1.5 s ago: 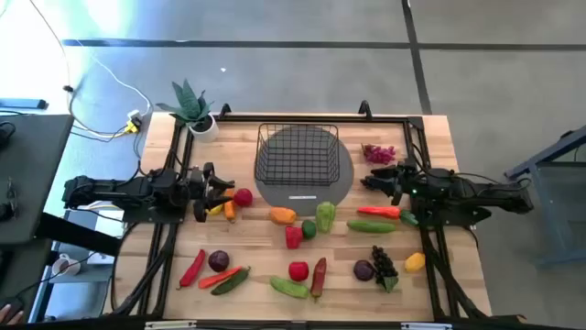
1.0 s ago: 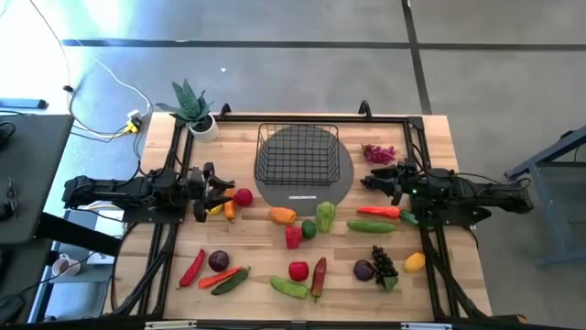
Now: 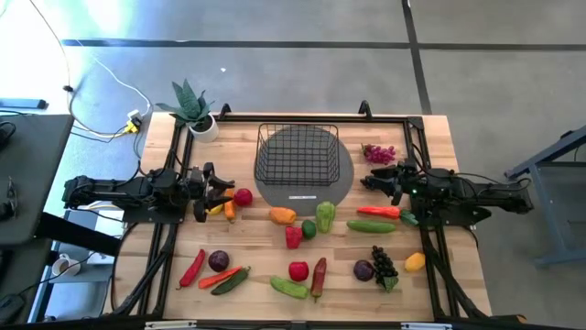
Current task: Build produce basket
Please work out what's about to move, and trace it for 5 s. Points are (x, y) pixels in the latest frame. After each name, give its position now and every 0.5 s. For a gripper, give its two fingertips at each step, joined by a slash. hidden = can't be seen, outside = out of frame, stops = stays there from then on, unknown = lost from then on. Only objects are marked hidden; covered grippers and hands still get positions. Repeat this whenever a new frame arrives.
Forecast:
robot's left gripper: (235, 188)/(234, 199) (235, 188)/(234, 199) (235, 188)/(234, 199) (235, 188)/(234, 199) (235, 188)/(234, 199) (235, 188)/(234, 199) (235, 187)/(234, 199) (235, 188)/(234, 198) (235, 190)/(234, 196) (235, 188)/(232, 193) (226, 175)/(222, 182)
robot's right gripper: (368, 178)/(370, 172) (368, 178)/(370, 172) (368, 178)/(370, 172) (368, 178)/(370, 172) (368, 178)/(370, 172) (368, 178)/(370, 172) (370, 179)/(371, 172) (372, 175)/(376, 166) (371, 187)/(378, 177) (367, 200)/(375, 189) (355, 208)/(362, 201)

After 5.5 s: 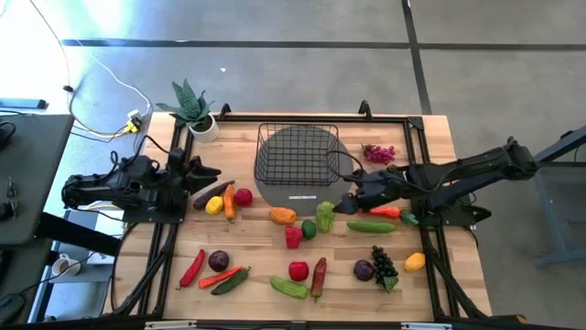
light green bell pepper: (325, 216) (325, 216) (325, 216) (325, 216) (325, 216) (325, 216) (324, 216) (317, 214) (304, 184) (302, 165) (308, 153)
robot's right gripper: (332, 210)/(340, 209) (325, 212)/(334, 207) (323, 218)/(335, 214) (320, 225)/(333, 223) (319, 225)/(333, 224) (318, 224)/(332, 224) (322, 226)/(331, 225) (315, 224)/(324, 222) (304, 201)/(312, 197) (304, 170)/(313, 165) (311, 154)/(319, 150)

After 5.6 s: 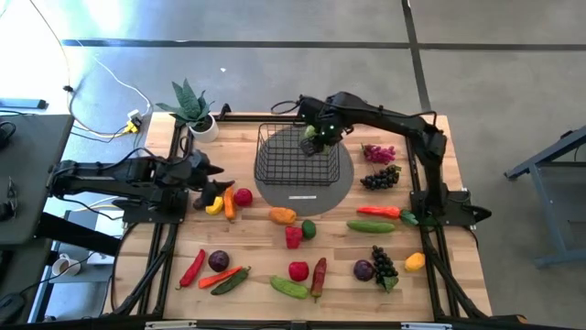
light green bell pepper: (315, 139) (316, 150) (317, 160) (294, 159) stops
red pomegranate: (243, 197) (243, 197) (243, 197) (243, 197) (243, 197) (243, 197) (243, 197) (244, 197) (250, 189) (263, 164) (271, 150)
robot's left gripper: (225, 171)/(232, 185) (225, 172)/(233, 185) (226, 173)/(234, 187) (232, 182)/(235, 199) (237, 184)/(239, 202) (242, 186)/(243, 204) (244, 189)/(245, 207) (244, 192)/(245, 207) (253, 182)/(255, 197) (266, 151)/(272, 167) (271, 141)/(278, 156)
robot's right gripper: (317, 151)/(324, 146) (315, 158)/(323, 153) (312, 160)/(324, 153) (304, 158)/(316, 150) (297, 147)/(310, 139) (298, 151)/(312, 142) (299, 151)/(312, 142) (299, 151)/(312, 142) (301, 150)/(315, 142) (306, 151)/(319, 141) (306, 151)/(319, 142)

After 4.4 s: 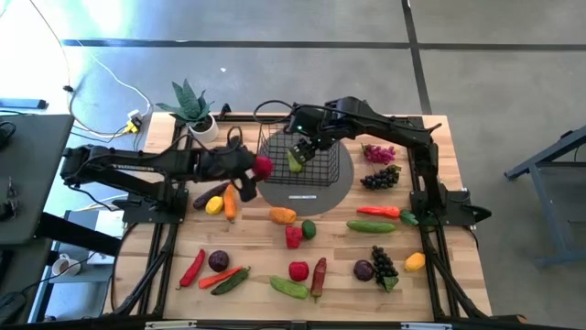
red pomegranate: (261, 167) (269, 153) (273, 148) (274, 151) (275, 156) stops
robot's left gripper: (264, 156)/(269, 173) (270, 142)/(277, 157) (271, 142)/(279, 156) (271, 141)/(279, 156) (271, 139)/(279, 155) (261, 142)/(270, 157) (261, 158)/(267, 175) (260, 166)/(265, 183) stops
robot's right gripper: (306, 150)/(319, 141) (306, 151)/(319, 142) (306, 150)/(320, 141) (308, 152)/(322, 142) (307, 157)/(320, 146) (309, 175)/(320, 161) (330, 205)/(343, 193) (360, 226)/(375, 216) (370, 250)/(381, 238) (362, 267)/(371, 254) (361, 275)/(369, 262)

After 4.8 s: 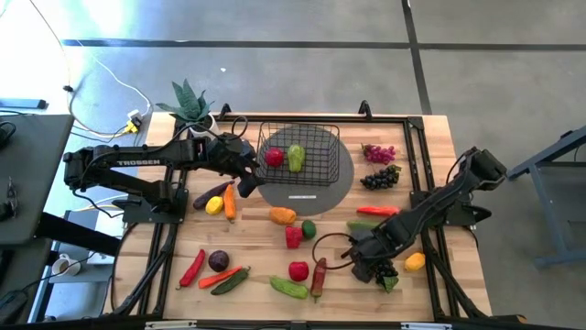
robot's left gripper: (259, 167)/(266, 182) (259, 167)/(266, 182) (259, 167)/(266, 181) (259, 167)/(266, 182) (259, 167)/(266, 182) (259, 167)/(266, 182) (258, 162)/(263, 180) (254, 160)/(257, 178) (237, 171)/(243, 187) (220, 173)/(231, 187) (219, 175)/(230, 188)
robot's right gripper: (363, 270)/(372, 257) (362, 273)/(369, 260) (361, 277)/(368, 264) (361, 275)/(366, 267) (359, 274)/(364, 269) (348, 276)/(353, 271) (331, 249)/(336, 245) (307, 197)/(312, 192) (312, 148)/(317, 142) (315, 144)/(320, 140) (317, 149)/(323, 145)

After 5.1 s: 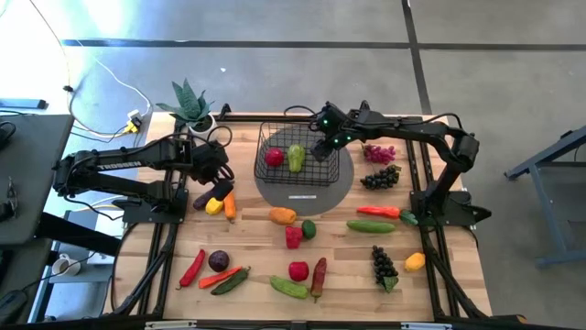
yellow lemon: (214, 205) (214, 205) (214, 205) (214, 205) (214, 205) (214, 205) (214, 205) hidden hidden (235, 174) (256, 154)
robot's left gripper: (219, 177)/(230, 190) (220, 181)/(230, 194) (209, 188)/(223, 198) (202, 198)/(217, 209) (206, 199)/(220, 210) (207, 199)/(221, 210) (206, 200)/(219, 210) (209, 204)/(216, 210) (217, 198)/(223, 205) (233, 172)/(238, 180) (255, 142)/(259, 151)
robot's right gripper: (317, 149)/(324, 143) (317, 148)/(326, 141) (308, 141)/(318, 134) (313, 149)/(322, 140) (314, 149)/(323, 140) (314, 149)/(323, 140) (314, 149)/(323, 141) (314, 149)/(323, 141) (310, 154)/(320, 147) (307, 145)/(318, 140) (315, 128)/(328, 122)

